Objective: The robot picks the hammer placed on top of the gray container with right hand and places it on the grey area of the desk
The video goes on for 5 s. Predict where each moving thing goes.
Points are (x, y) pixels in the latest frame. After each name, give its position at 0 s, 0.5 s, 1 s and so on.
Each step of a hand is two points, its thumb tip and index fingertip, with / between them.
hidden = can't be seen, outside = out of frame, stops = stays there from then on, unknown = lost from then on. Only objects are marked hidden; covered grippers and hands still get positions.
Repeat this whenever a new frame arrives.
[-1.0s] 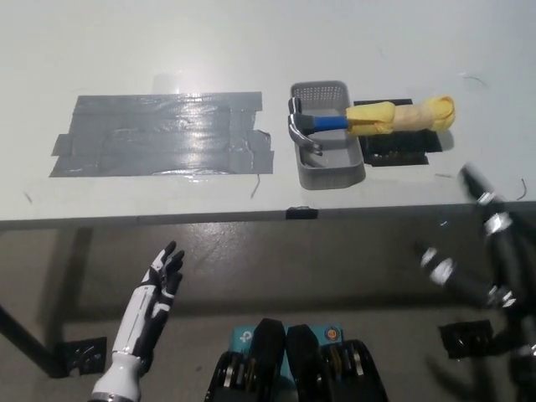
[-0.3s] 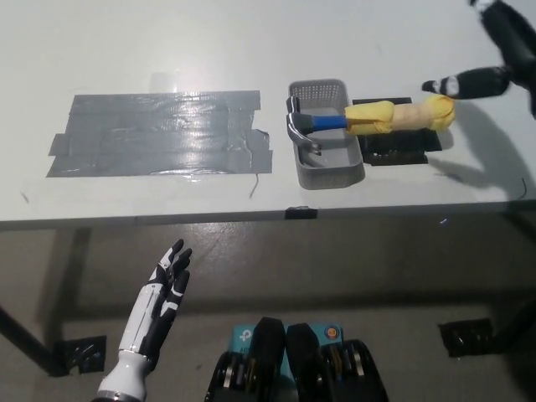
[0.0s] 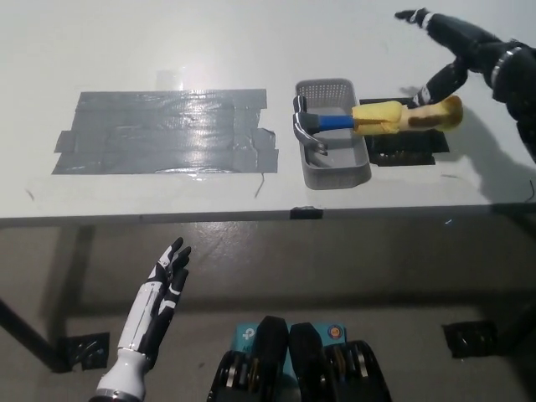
hammer with yellow-wrapped blue handle: (374, 120) (374, 120) (374, 120) (374, 120) (374, 120) (375, 119) (383, 100) (385, 53) (331, 31) (255, 62) (212, 91)
left robot hand: (184, 271)/(180, 239) (184, 267)/(181, 236) (186, 266)/(182, 233) (185, 262)/(181, 229) (186, 259)/(182, 227) (186, 258)/(183, 226) (185, 258)/(182, 226) (184, 257)/(181, 225) (184, 255)/(182, 224) (187, 256)/(184, 223) (193, 260)/(187, 223)
right robot hand: (409, 105)/(396, 15) (387, 149)/(362, 73) (381, 149)/(358, 76) (378, 154)/(355, 84) (379, 160)/(356, 94) (371, 151)/(363, 99) (379, 131)/(369, 82) (379, 78)/(368, 33) (329, 57)/(316, 7) (259, 90)/(239, 32) (217, 119)/(204, 68)

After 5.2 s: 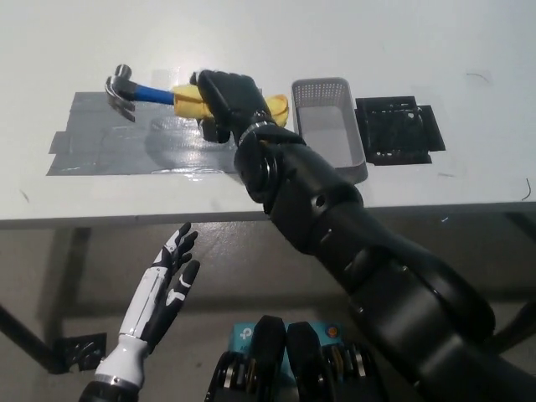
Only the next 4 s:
hammer with yellow-wrapped blue handle: (198, 100) (214, 132) (220, 163) (221, 170) stops
left robot hand: (195, 261)/(188, 224) (203, 257)/(195, 219) (209, 260)/(198, 220) (209, 263)/(198, 224) (207, 266)/(198, 227) (204, 267)/(198, 232) (197, 270)/(196, 239) (187, 285)/(184, 255) (173, 297)/(172, 267)
right robot hand: (203, 128)/(192, 80) (216, 157)/(209, 111) (215, 183)/(204, 120) (195, 175)/(204, 113) (191, 85)/(214, 29) (311, 105)/(331, 39) (424, 185)/(444, 107) (401, 327)/(432, 246) (369, 354)/(400, 273)

